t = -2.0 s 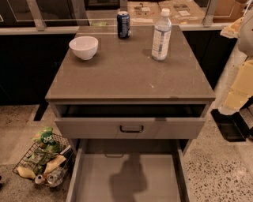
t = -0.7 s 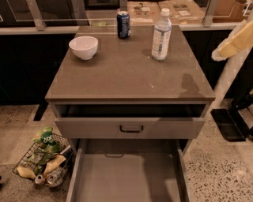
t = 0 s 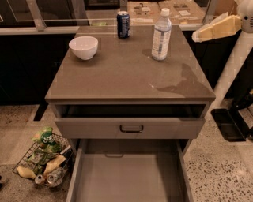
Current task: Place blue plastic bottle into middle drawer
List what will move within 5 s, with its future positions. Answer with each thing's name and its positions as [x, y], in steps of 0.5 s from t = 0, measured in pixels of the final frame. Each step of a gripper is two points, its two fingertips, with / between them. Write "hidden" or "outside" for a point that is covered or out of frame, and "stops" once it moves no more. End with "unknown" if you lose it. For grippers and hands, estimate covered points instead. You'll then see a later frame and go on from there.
robot gripper with yellow fingers: [195, 37]/[236, 1] [191, 35]/[233, 1] [182, 28]/[225, 0] [174, 24]/[215, 0] [167, 23]/[204, 1] [160, 28]/[195, 9] [155, 34]/[189, 17] [150, 38]/[181, 23] [148, 41]/[176, 28] [151, 37]/[164, 29] [152, 36]/[160, 30]

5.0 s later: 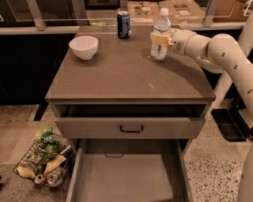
clear plastic bottle with blue label: [161, 36] [159, 36] [160, 36] [162, 35] [171, 33] [180, 39] [186, 58] [185, 60] [180, 80] [182, 111] [179, 135]
robot gripper with yellow fingers: [152, 36]/[160, 30] [151, 36]/[158, 30] [151, 36]/[159, 30] [153, 36]/[161, 28] [160, 35]/[168, 26] [167, 41]/[176, 31] [172, 62]/[180, 50] [171, 64]/[179, 52] [167, 86]/[176, 72] [171, 117]/[179, 102] [169, 141]/[177, 125]

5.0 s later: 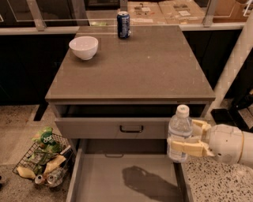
clear plastic bottle with blue label: [179, 135] [174, 142] [167, 148] [161, 157] [150, 163] [141, 165] [138, 165] [130, 165] [125, 166] [121, 168] [117, 169]
robot gripper with yellow fingers: [169, 141]/[177, 125] [164, 148]/[171, 133] [159, 153]/[166, 138] [154, 163]/[160, 149] [143, 168]/[149, 155] [135, 171]/[140, 158] [132, 170]/[138, 157] [126, 171]/[129, 158] [121, 172]/[124, 159] [117, 174]/[120, 161] [113, 176]/[116, 163]

